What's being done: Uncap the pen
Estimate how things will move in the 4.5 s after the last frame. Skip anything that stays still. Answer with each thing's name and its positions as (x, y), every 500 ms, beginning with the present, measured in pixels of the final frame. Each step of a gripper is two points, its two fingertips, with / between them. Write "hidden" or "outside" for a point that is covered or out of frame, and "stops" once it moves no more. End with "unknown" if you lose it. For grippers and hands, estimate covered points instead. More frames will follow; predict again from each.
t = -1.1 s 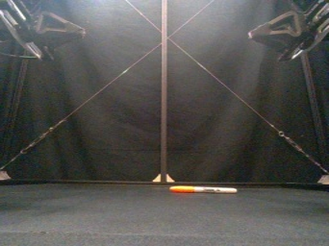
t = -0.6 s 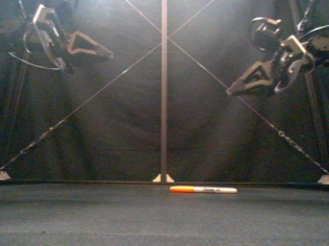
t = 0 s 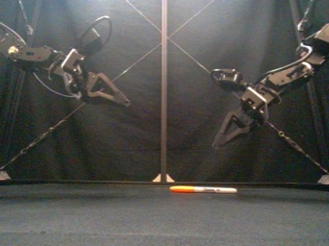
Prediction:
orange pen cap: (182, 190) (182, 190) (169, 177) (155, 164) (140, 150) (128, 135) (126, 129) (126, 126) (120, 115) (103, 117)
gray marker pen with orange tip: (207, 190) (207, 190) (194, 178) (181, 165) (166, 151) (154, 137) (152, 133) (152, 132) (147, 117) (165, 126)
robot's left gripper: (119, 95)/(118, 93) (116, 109)/(114, 101) (115, 110)/(113, 101) (114, 110)/(111, 102) (111, 110)/(108, 101) (112, 117)/(109, 109) (117, 123)/(115, 115) (117, 121)/(116, 118) (107, 115)/(106, 112) (93, 113)/(92, 109)
robot's right gripper: (217, 138)/(217, 138) (212, 161)/(216, 165) (221, 177)/(225, 179) (216, 173)/(217, 174) (183, 137)/(183, 139) (173, 125)/(174, 127) (171, 122)/(171, 125) (172, 124)/(172, 126) (177, 115)/(177, 118) (187, 115)/(187, 118)

